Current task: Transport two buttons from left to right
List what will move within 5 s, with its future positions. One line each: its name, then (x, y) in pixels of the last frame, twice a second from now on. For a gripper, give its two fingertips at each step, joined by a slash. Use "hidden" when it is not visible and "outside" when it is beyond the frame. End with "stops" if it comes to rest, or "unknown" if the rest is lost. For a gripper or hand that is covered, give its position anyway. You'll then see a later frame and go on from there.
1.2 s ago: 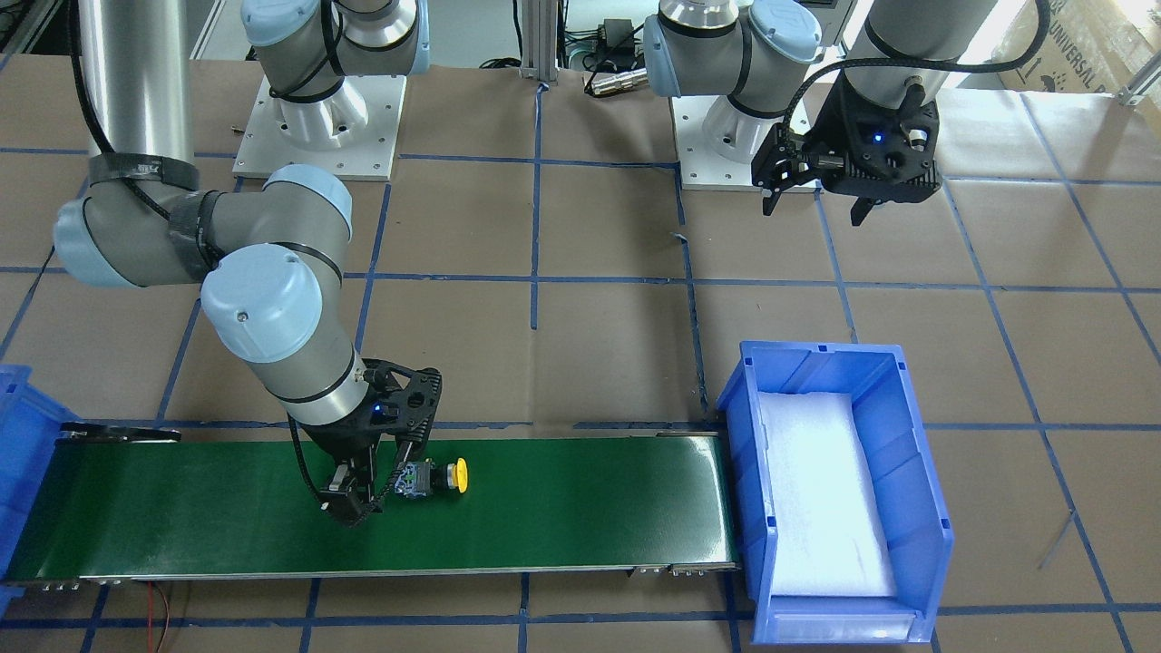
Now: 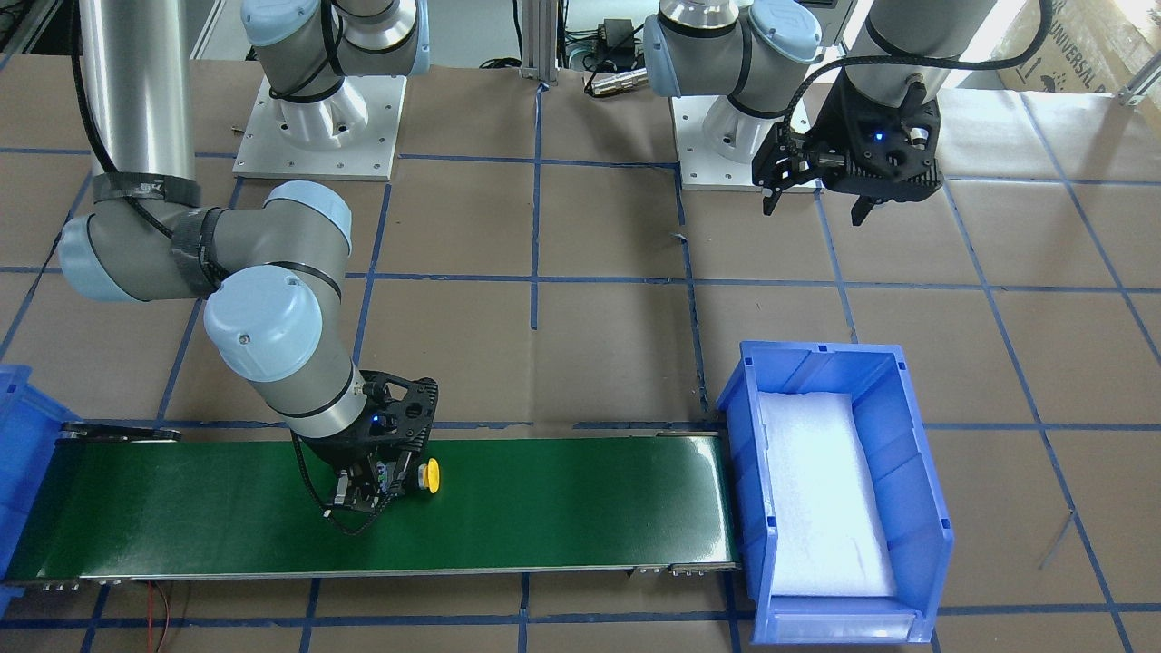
yellow-capped push button: (404, 477) (324, 485) (274, 490) hidden hidden hidden hidden hidden hidden hidden hidden
robot's left gripper: (848, 221)/(768, 212) (837, 224)/(757, 213) (836, 218)/(755, 207) (838, 218)/(757, 206) (841, 220)/(760, 208) (842, 220)/(761, 208) (845, 220)/(764, 208) (850, 217)/(768, 205) (841, 209)/(758, 200) (824, 211)/(742, 202) (826, 218)/(745, 209)
robot's right gripper: (396, 451)/(381, 504) (370, 464)/(360, 496) (177, 475)/(148, 507) outside outside outside outside outside outside stops

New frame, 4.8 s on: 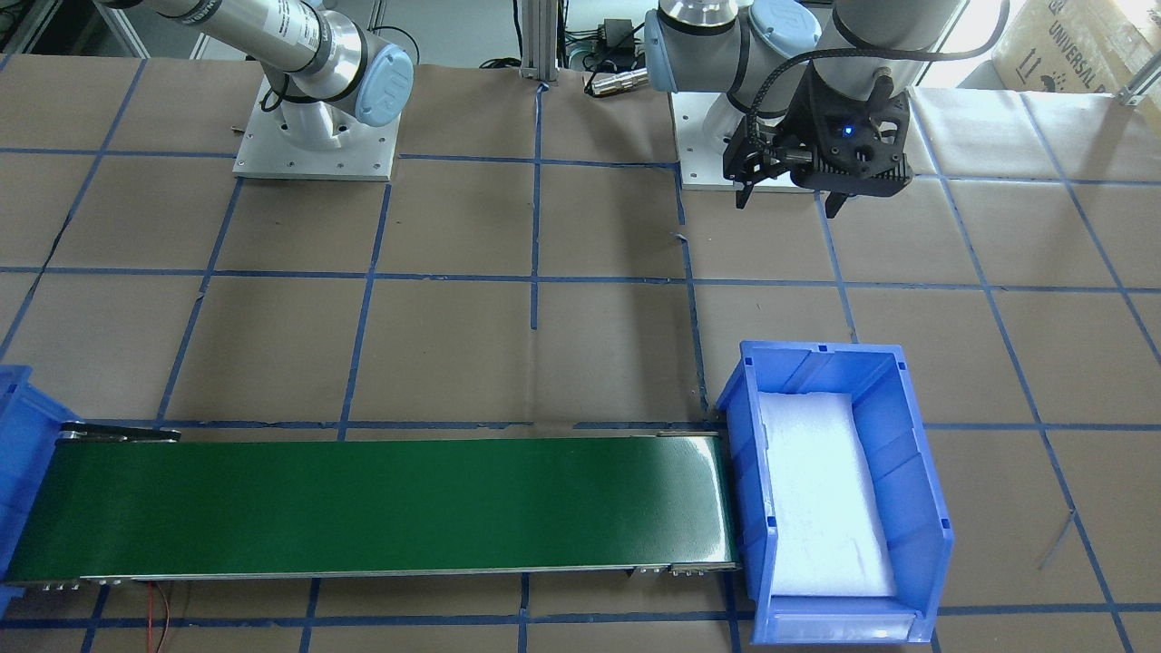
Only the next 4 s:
robot's right gripper: outside outside outside outside outside outside (22, 434)/outside (197, 333)/(85, 356) (242, 262)/(138, 275)

